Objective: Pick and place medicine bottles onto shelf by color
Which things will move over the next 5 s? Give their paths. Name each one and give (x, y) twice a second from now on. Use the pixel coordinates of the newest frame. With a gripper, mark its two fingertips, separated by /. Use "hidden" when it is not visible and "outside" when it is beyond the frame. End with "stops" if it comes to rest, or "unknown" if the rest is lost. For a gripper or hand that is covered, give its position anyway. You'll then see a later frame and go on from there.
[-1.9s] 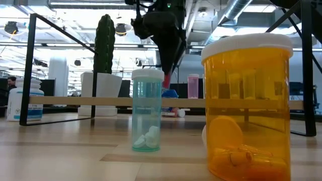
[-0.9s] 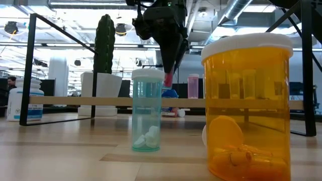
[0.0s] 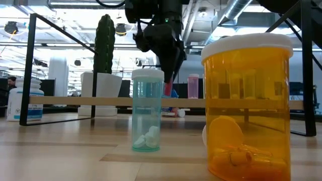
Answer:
right gripper: (167, 83)/(172, 83) (165, 83)/(169, 83) (164, 83)/(168, 84) (167, 87)/(173, 84) (167, 90)/(174, 85) (168, 75)/(173, 75) (179, 36)/(183, 30) outside outside outside outside

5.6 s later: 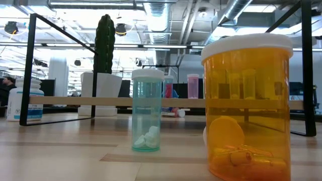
large orange pill bottle: (248, 108) (248, 108) (248, 108) (248, 107) (249, 107) (249, 107) (251, 105) (279, 106) (317, 108) hidden hidden
right gripper: outside (200, 20)/(207, 19) (204, 31)/(211, 31) (220, 49)/(232, 47) (223, 54)/(234, 51) (222, 55)/(234, 53) (225, 58)/(239, 56) (240, 65)/(272, 65) (257, 71)/(314, 75) outside outside

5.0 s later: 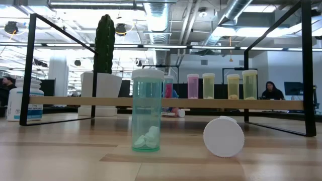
large orange pill bottle: hidden hidden hidden hidden hidden hidden hidden hidden (137, 14) (121, 52) (110, 70)
right gripper: outside outside outside outside outside outside outside outside (122, 6)/(147, 13) (108, 41)/(132, 46) (97, 58)/(122, 62)

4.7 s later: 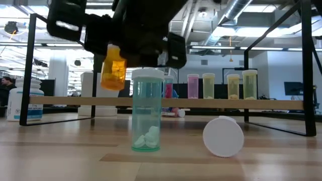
large orange pill bottle: (114, 67) (107, 71) (99, 76) (94, 78) (89, 78) (85, 81) (79, 85) (53, 84) (60, 79) (75, 70) (121, 17)
right gripper: (102, 54)/(126, 59) (94, 61)/(119, 64) (87, 67)/(112, 69) (80, 70)/(106, 71) (74, 71)/(102, 72) (69, 75)/(98, 74) (64, 79)/(93, 78) (32, 90)/(72, 90) (42, 89)/(75, 90) (62, 84)/(85, 84) (114, 20)/(131, 27)

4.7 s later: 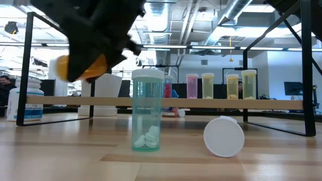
large orange pill bottle: (80, 67) (135, 1) hidden hidden hidden hidden hidden hidden (118, 50) (95, 78) (100, 79)
right gripper: (70, 81)/(90, 82) (128, 0)/(145, 8) outside outside outside outside outside outside outside outside outside
left gripper: outside outside outside outside outside outside outside outside (109, 46)/(132, 43) (94, 75)/(106, 77) (100, 76)/(112, 78)

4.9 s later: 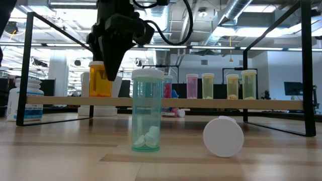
right gripper: outside outside outside outside (188, 51)/(196, 53) (177, 66)/(187, 68) (167, 81)/(177, 83) (165, 84)/(174, 85) (165, 83)/(174, 84) (167, 85)/(175, 86) (170, 89)/(177, 89)
left gripper: (100, 78)/(111, 81) (99, 64)/(114, 64) (111, 8)/(117, 14) outside outside outside outside outside outside outside outside

